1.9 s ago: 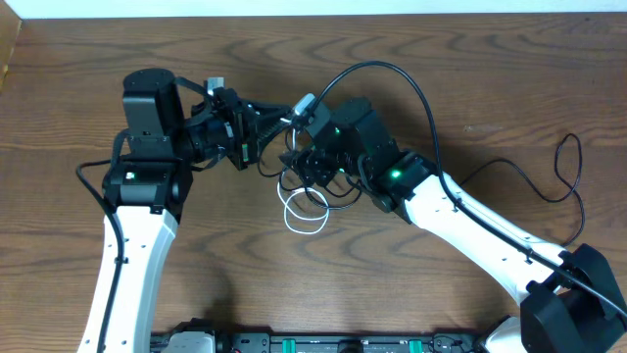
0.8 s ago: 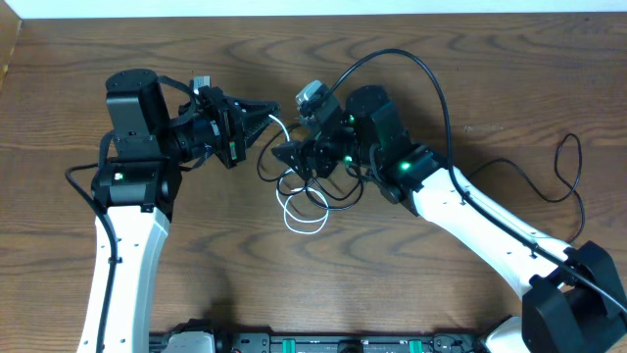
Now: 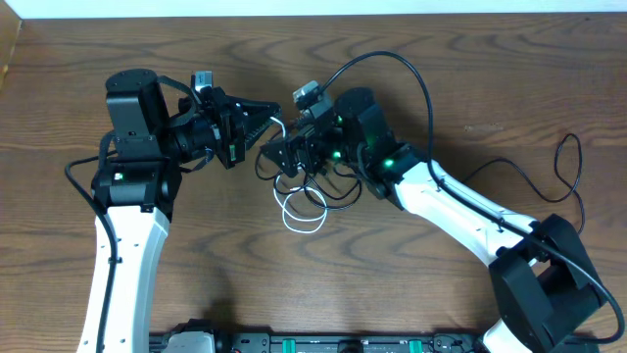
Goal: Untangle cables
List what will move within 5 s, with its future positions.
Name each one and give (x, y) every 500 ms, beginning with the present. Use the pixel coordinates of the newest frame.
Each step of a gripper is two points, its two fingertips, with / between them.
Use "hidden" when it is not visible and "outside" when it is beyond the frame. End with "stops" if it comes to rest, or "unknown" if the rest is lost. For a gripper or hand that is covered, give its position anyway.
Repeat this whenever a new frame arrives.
white cable: (297, 192) (294, 192) (296, 194) (297, 193) (295, 198) (297, 200) (300, 201) (303, 199) (311, 201) (315, 199) (321, 199)
black cable: (439, 186) (437, 186) (434, 188) (431, 189) (427, 191) (425, 191) (423, 191) (423, 190) (428, 189) stops
robot's left gripper: (278, 109)/(278, 107) (278, 109)/(278, 107) (271, 105)/(271, 103) (247, 125)/(248, 123) (236, 144)/(237, 142) (239, 166)/(239, 164) (239, 169)/(240, 168) (257, 175)/(268, 169) (276, 178)/(302, 178) (288, 184)/(314, 187) (327, 190)/(348, 205)
robot's right gripper: (262, 151)/(292, 128) (248, 161)/(260, 140) (260, 174)/(260, 174) (271, 185)/(271, 185) (270, 186)/(270, 186) (263, 171)/(263, 171) (268, 143)/(268, 143) (292, 132)/(292, 132) (329, 128)/(329, 128) (335, 128)/(335, 128) (344, 137)/(344, 137)

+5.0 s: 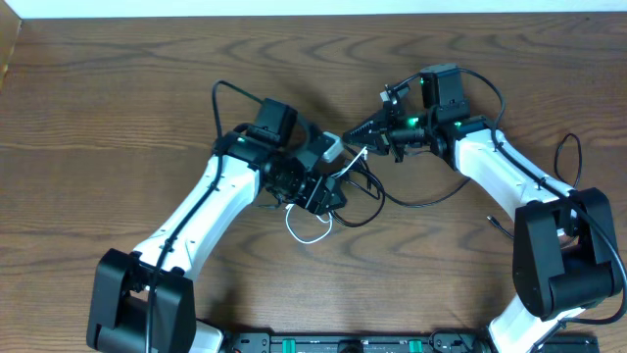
white cable: (320, 199) (325, 198) (336, 188) (346, 175) (350, 168) (349, 167) (346, 167) (343, 167) (352, 159) (396, 142) (435, 126)
robot's left gripper: (326, 190)/(347, 204) (331, 194)/(340, 200) (329, 194)/(330, 195) (313, 183)/(315, 184) (288, 173)/(290, 173) (305, 174)/(307, 174) (277, 185)/(279, 184) (270, 186)/(275, 185) (258, 188)/(284, 185) stops
robot's right gripper: (344, 137)/(344, 137) (356, 131)/(356, 131) (393, 115)/(393, 115) (424, 126)/(424, 126) (453, 142)/(453, 142) (451, 147)/(451, 147) (458, 142)/(458, 142) (469, 122)/(469, 122) (482, 103)/(482, 103) (523, 68)/(523, 68) (617, 36)/(617, 36)

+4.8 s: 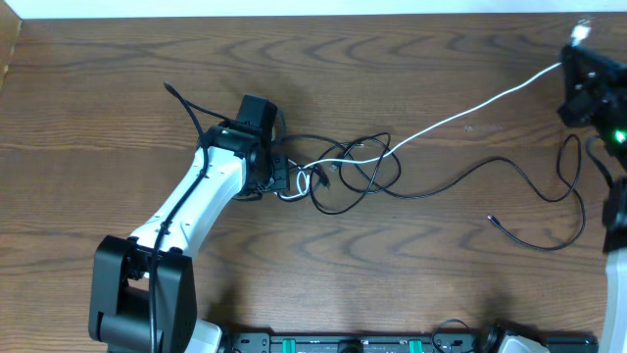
white cable: (426, 130) (448, 121) (470, 111) (485, 113) (456, 162) (409, 172) (374, 174) (360, 169) (362, 169) (362, 168) (374, 156)
robot's right gripper: (570, 46)/(570, 46) outside outside outside (579, 65)/(579, 65) (475, 116)/(475, 116) (416, 151)/(418, 151) (405, 187)/(435, 179) (406, 166)/(424, 165) (411, 167)/(411, 167) (426, 142)/(426, 142)

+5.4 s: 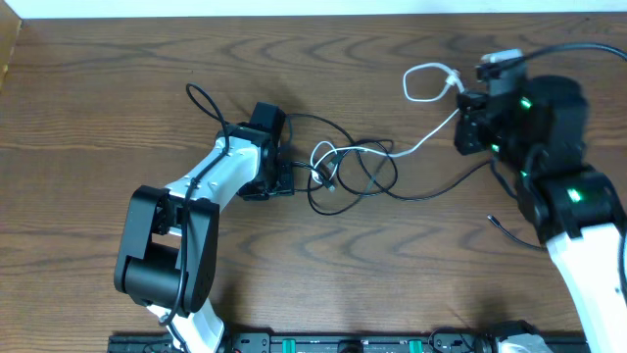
white cable: (402, 132) (443, 113) (454, 117) (465, 122) (438, 142) (417, 153) (410, 154) (404, 155) (403, 156) (401, 154) (398, 142)
robot's right gripper: (461, 95)/(461, 95) (530, 74)/(530, 74) (609, 44)/(609, 44) (558, 71)/(558, 71) (493, 111)/(493, 111) (467, 131)/(467, 131) (433, 132)/(441, 132) (408, 148)/(450, 148) (391, 164)/(432, 160) (406, 189)/(429, 185) (427, 175)/(427, 175)

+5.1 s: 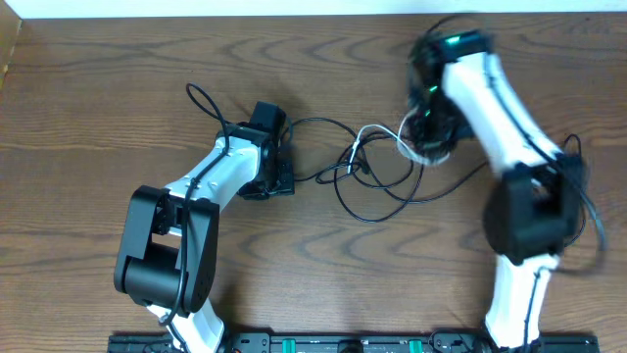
white cable: (398, 140) (458, 107) (513, 100) (536, 94) (537, 91) (532, 91) (517, 93) (497, 95) (446, 85) (415, 73) (439, 78)
black cable: (435, 178) (445, 175) (472, 171) (481, 171) (482, 172) (482, 171) (485, 169) (472, 170) (442, 172) (408, 171) (381, 168)
robot's left gripper: (264, 193)/(288, 190) (264, 192)/(288, 189) (265, 191)/(288, 188) (292, 182)/(318, 174) (353, 162)/(372, 141) (384, 153)/(397, 126) (394, 161)/(396, 156) (360, 161)/(360, 159) (283, 166)/(284, 164) (215, 185)/(216, 184) (197, 186)/(197, 184)
robot's right gripper: (432, 156)/(432, 156) (515, 78)/(515, 78) (617, 61)/(617, 61) (601, 68)/(601, 68) (581, 75)/(581, 75) (572, 73)/(572, 73) (554, 71)/(554, 71) (542, 75)/(542, 75) (493, 57)/(493, 57) (513, 14)/(513, 14) (544, 43)/(544, 43)

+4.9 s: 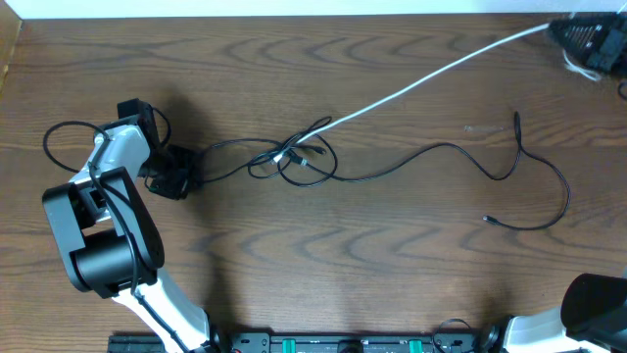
white cable: (441, 72) (431, 106) (407, 104) (441, 99) (437, 96) (407, 104) (368, 120) (356, 131) (351, 135) (345, 138) (339, 138)
black cable: (384, 167) (370, 172) (370, 172) (376, 164) (362, 164) (357, 164) stops
robot's left gripper: (199, 187)/(199, 186) (193, 184)/(194, 182) (193, 183)/(193, 182) (192, 184)/(192, 182) (181, 192)/(182, 190) (186, 158)/(205, 130) (247, 170)/(273, 148) (260, 181)/(286, 160) (267, 181)/(288, 162) (263, 176)/(280, 158) (262, 178)/(275, 163)
robot's right gripper: (550, 30)/(550, 30) (487, 81)/(487, 81) (470, 80)/(470, 80) (566, 55)/(566, 55) (540, 67)/(540, 67) (452, 99)/(452, 99) (409, 123)/(411, 123) (382, 126)/(405, 125) (355, 130)/(394, 126) (334, 127)/(371, 114) (320, 130)/(355, 116)

